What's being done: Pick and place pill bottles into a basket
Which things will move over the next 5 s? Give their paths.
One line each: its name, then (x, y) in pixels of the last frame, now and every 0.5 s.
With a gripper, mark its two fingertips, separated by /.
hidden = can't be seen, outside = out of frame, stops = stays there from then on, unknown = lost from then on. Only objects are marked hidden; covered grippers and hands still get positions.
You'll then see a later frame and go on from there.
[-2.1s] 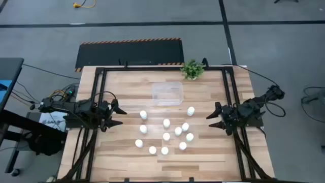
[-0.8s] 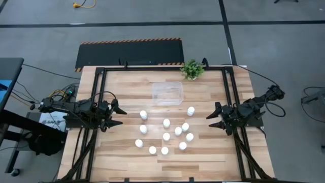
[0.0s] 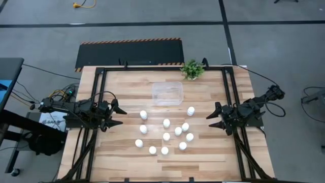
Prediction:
robot's left gripper: (127, 114)/(124, 123) (127, 114)/(124, 122) (128, 112)/(125, 117) (128, 112)/(125, 115) (127, 108)/(125, 115) (129, 107)/(128, 117) (134, 103)/(134, 114) (135, 106)/(133, 117) stops
robot's right gripper: (208, 125)/(206, 119) (208, 124)/(206, 117) (208, 123)/(206, 117) (206, 113)/(205, 110) (208, 103)/(208, 98) (208, 100)/(210, 93) (201, 111)/(202, 103) (197, 114)/(197, 107) (197, 114)/(196, 107) (194, 114)/(193, 107) (194, 114)/(192, 106)

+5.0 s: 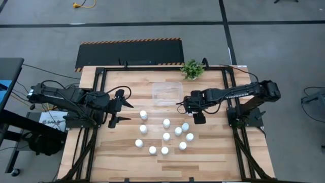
robot's right gripper: (193, 114)/(192, 106) (192, 113)/(191, 105) (192, 113)/(191, 105) (193, 112)/(191, 104) (193, 112)/(191, 104) (193, 116)/(191, 108) (192, 115)/(189, 107) (192, 114)/(190, 109) (192, 113)/(190, 108) (189, 108)/(188, 103) (185, 98)/(183, 93)

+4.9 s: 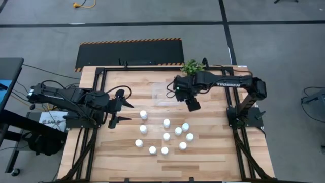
robot's right gripper: (186, 100)/(184, 95) (182, 93)/(180, 88) (174, 94)/(172, 89) (172, 98)/(170, 93) (171, 99)/(168, 94) (172, 100)/(169, 96) (172, 101)/(169, 95) (173, 99)/(170, 93) (177, 98)/(174, 92) (173, 92)/(170, 85) (173, 88)/(172, 80)

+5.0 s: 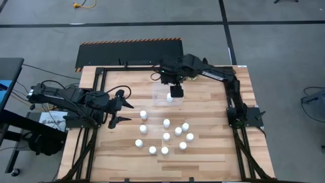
robot's left gripper: (134, 109)/(132, 119) (134, 110)/(131, 121) (134, 112)/(130, 122) stops
robot's right gripper: (173, 88)/(172, 80) (184, 97)/(184, 88) (203, 120)/(203, 111) (194, 130)/(194, 121) (192, 130)/(191, 121) (190, 130)/(188, 122) (186, 129)/(184, 121) stops

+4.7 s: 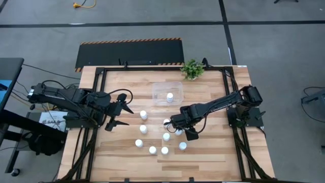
white pill bottle: hidden hidden hidden hidden hidden (181, 104) (180, 93) (178, 90) (175, 90) (172, 90) (172, 89)
robot's right gripper: (187, 130)/(185, 122) (186, 130)/(184, 122) (186, 130)/(184, 123) (186, 128)/(185, 123) (186, 120)/(185, 114) (183, 104)/(182, 99) (181, 92)/(181, 87) (180, 92)/(180, 87) (177, 95)/(176, 90) stops

